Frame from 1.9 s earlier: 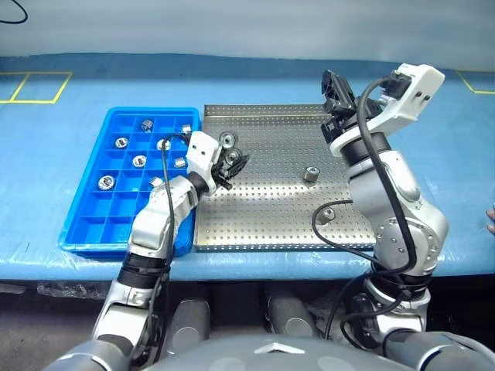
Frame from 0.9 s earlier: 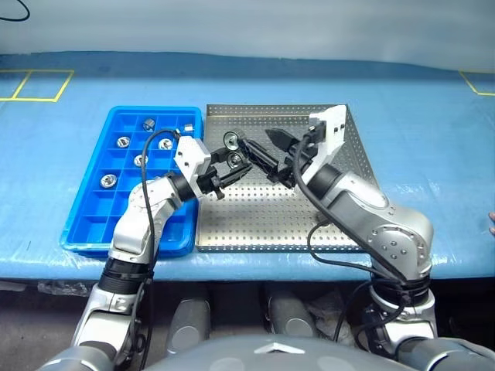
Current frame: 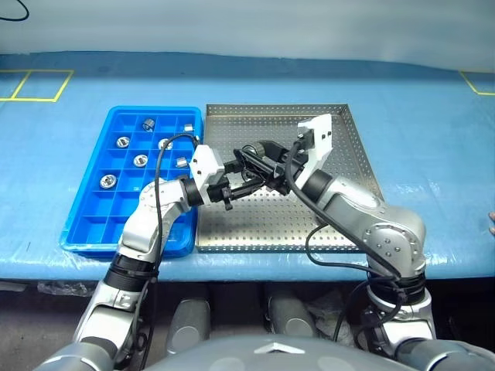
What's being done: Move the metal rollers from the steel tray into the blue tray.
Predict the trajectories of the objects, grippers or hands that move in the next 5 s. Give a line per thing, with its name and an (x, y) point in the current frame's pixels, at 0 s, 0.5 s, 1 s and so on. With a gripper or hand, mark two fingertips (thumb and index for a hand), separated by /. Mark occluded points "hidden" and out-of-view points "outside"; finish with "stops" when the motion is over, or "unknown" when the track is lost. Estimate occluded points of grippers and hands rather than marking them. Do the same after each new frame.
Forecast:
metal roller: (252, 152) (251, 152) (272, 120) (279, 112) (269, 116) (266, 122) (265, 125) stops
metal roller: (251, 174) (252, 174) (266, 144) (270, 137) (263, 141) (260, 145) stops
left gripper: (247, 162)/(265, 182) (250, 162)/(268, 181) (250, 159)/(269, 187) (254, 147)/(272, 170) (258, 128)/(278, 160) (260, 130)/(280, 158) (259, 133)/(277, 156) (258, 135)/(274, 154) (259, 132)/(276, 149) (260, 135)/(276, 152) (259, 137)/(274, 153)
right gripper: (234, 151)/(258, 141) (241, 149)/(263, 145) (259, 116)/(286, 116) (265, 108)/(292, 109) (257, 112)/(282, 112) (254, 117)/(279, 117) (254, 120)/(279, 120) (253, 124)/(278, 123) (258, 119)/(281, 123) stops

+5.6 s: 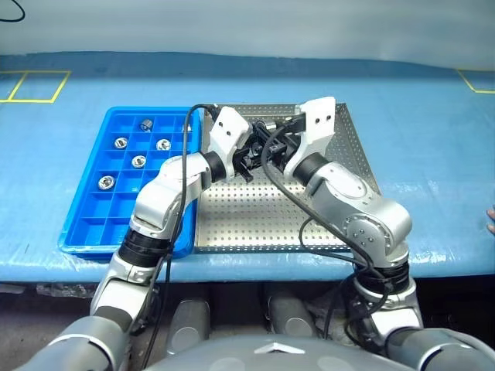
metal roller: (268, 128) (339, 44) (296, 115) (243, 151) (231, 161) (236, 163) (238, 163) (239, 163) (219, 166) (174, 196) (179, 197)
metal roller: (258, 150) (236, 166) (184, 131) (135, 167) (105, 204) (97, 207) (94, 207) (100, 213) (101, 220) stops
metal roller: hidden (315, 175) hidden (317, 176) (325, 179) (324, 179) (324, 179) (325, 179) (321, 178) stops
perforated steel tray: (287, 177) (289, 177) (287, 177) (293, 177) (300, 179) (299, 179) (300, 179) (300, 179) (296, 178) stops
left gripper: (258, 140)/(271, 155) (241, 158)/(253, 166) (186, 122)/(200, 124) (136, 156)/(152, 164) (106, 193)/(124, 200) (99, 197)/(117, 203) (96, 183)/(119, 190) (103, 166)/(134, 175) (121, 137)/(156, 151) (133, 137)/(167, 152) (134, 139)/(169, 153)
right gripper: (256, 124)/(279, 126) (319, 38)/(352, 41) (282, 109)/(308, 113) (229, 148)/(252, 145) (218, 159)/(241, 155) (223, 161)/(245, 157) (224, 161)/(247, 157) (225, 160)/(249, 157) (206, 165)/(228, 160) (165, 199)/(183, 190) (170, 198)/(187, 190)

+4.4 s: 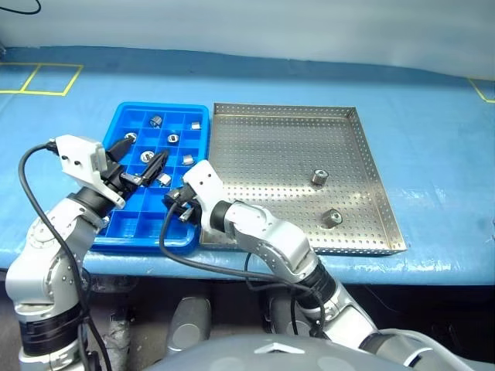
metal roller: (173, 196) (178, 197) (182, 198) (186, 201) (181, 203) (167, 210) (155, 217) (150, 220) (150, 220) (164, 212) (183, 204)
metal roller: (101, 221) (101, 220) (102, 220) hidden hidden hidden (71, 249) (65, 255) (66, 254) (81, 239) (104, 220)
metal roller: (319, 177) (320, 177) (321, 178) (322, 178) hidden hidden (289, 167) (282, 164) (285, 148) (214, 110) (138, 159)
metal roller: (332, 218) (332, 218) (332, 219) (333, 219) hidden hidden (306, 205) (301, 203) (302, 203) (317, 209) (334, 219)
perforated steel tray: (295, 178) (295, 178) (296, 178) (297, 179) (292, 177) (277, 176) (264, 174) (258, 173) (258, 173) (276, 175) (298, 179)
left gripper: (133, 137)/(167, 151) (134, 138)/(168, 153) (135, 140)/(169, 154) (141, 139)/(174, 153) (192, 142)/(224, 157) (251, 154)/(279, 170) (281, 158)/(304, 168) (276, 158)/(297, 168) (276, 146)/(294, 153) (204, 109)/(226, 114) (128, 159)/(151, 164)
right gripper: (164, 199)/(182, 190) (169, 198)/(187, 190) (174, 197)/(191, 190) (179, 195)/(199, 186) (267, 169)/(294, 162) (287, 195)/(316, 190) (297, 209)/(326, 204) (296, 208)/(326, 203) (294, 199)/(324, 194) (259, 191)/(285, 181) (225, 199)/(247, 183)

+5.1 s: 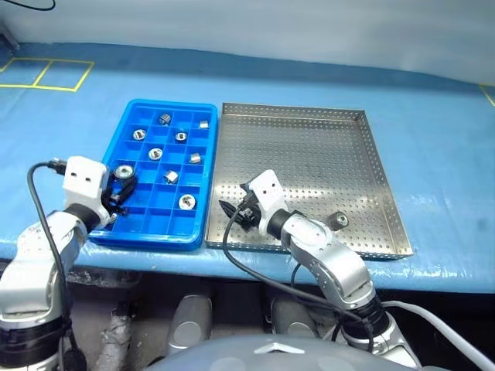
metal roller: (108, 216) hidden hidden (93, 227) stops
metal roller: (124, 173) (132, 189) (138, 199) hidden (127, 200) stops
metal roller: (337, 221) (339, 222) (337, 220) (328, 212) (335, 211) (340, 214) (343, 189) (345, 165) (352, 150) (353, 145) (353, 143)
perforated steel tray: (302, 180) (304, 181) (302, 180) (287, 176) (289, 176) (289, 176) (290, 174) stops
left gripper: (114, 173)/(136, 179) (122, 190)/(144, 193) (140, 150)/(175, 158) (210, 155)/(237, 176) (214, 169)/(241, 189) (217, 172)/(243, 193) (219, 171)/(245, 192) (221, 171)/(247, 192) (224, 170)/(250, 190) stops
right gripper: (219, 201)/(241, 185) (220, 203)/(241, 187) (234, 198)/(258, 183) (311, 209)/(334, 197) (316, 213)/(338, 202) (319, 207)/(343, 204) (324, 186)/(346, 180) (329, 165)/(350, 156) (340, 160)/(356, 149) (337, 157)/(354, 147) (329, 166)/(349, 157)

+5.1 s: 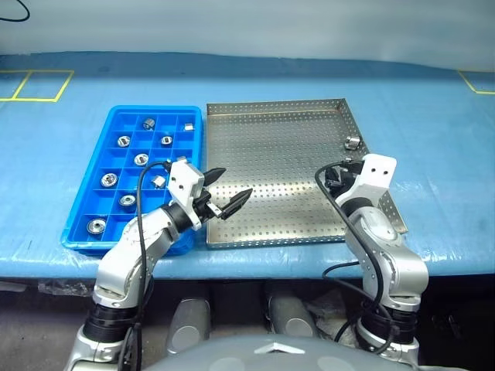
metal roller: (96, 226) (96, 226) (96, 226) (96, 226) (96, 226) (96, 226) (96, 226) (97, 226) (97, 226) (102, 221) (111, 214)
metal roller: (128, 201) (128, 201) (128, 201) (128, 201) (128, 201) (128, 201) (128, 201) (128, 200) (128, 200) (134, 197) (144, 192)
metal roller: (353, 142) (353, 142) (339, 149) (314, 163) (304, 169) (305, 174) (305, 175) (308, 175) (293, 158) (215, 162) (168, 196)
perforated steel tray: (292, 172) (292, 172) (292, 172) (292, 172) (292, 172) (292, 172) (293, 172) (293, 172) (293, 172) (300, 174) (311, 178)
left gripper: (226, 169)/(253, 189) (226, 166)/(253, 186) (225, 166)/(252, 186) (225, 167)/(252, 187) (226, 167)/(252, 187) (226, 166)/(253, 186) (228, 166)/(255, 186) (227, 168)/(254, 187) (221, 167)/(248, 186) (177, 176)/(208, 196) (143, 190)/(177, 214)
right gripper: (327, 169)/(348, 159) (320, 170)/(341, 161) (315, 170)/(336, 162) (309, 172)/(330, 164) (299, 175)/(319, 167) (291, 171)/(313, 164) (292, 167)/(312, 161) (299, 170)/(316, 165) (283, 159)/(301, 153) (205, 168)/(225, 158) (167, 195)/(185, 179)
human hand on the right: outside outside (342, 145)/(332, 142) (317, 160)/(308, 159) (306, 165)/(295, 169) outside outside outside outside outside outside

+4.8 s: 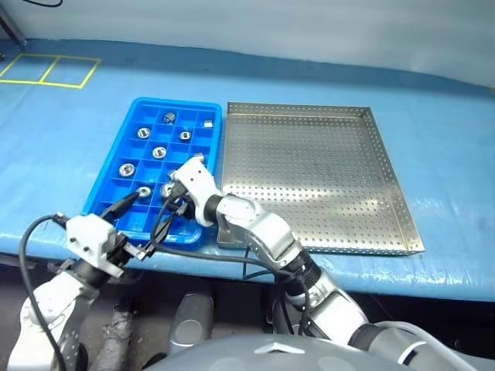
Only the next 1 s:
metal roller: (169, 191) (167, 205) (164, 218)
left gripper: (139, 193)/(172, 217) (149, 185)/(184, 209) (158, 176)/(195, 201)
right gripper: (162, 199)/(179, 184) (173, 188)/(194, 173) (184, 178)/(208, 161)

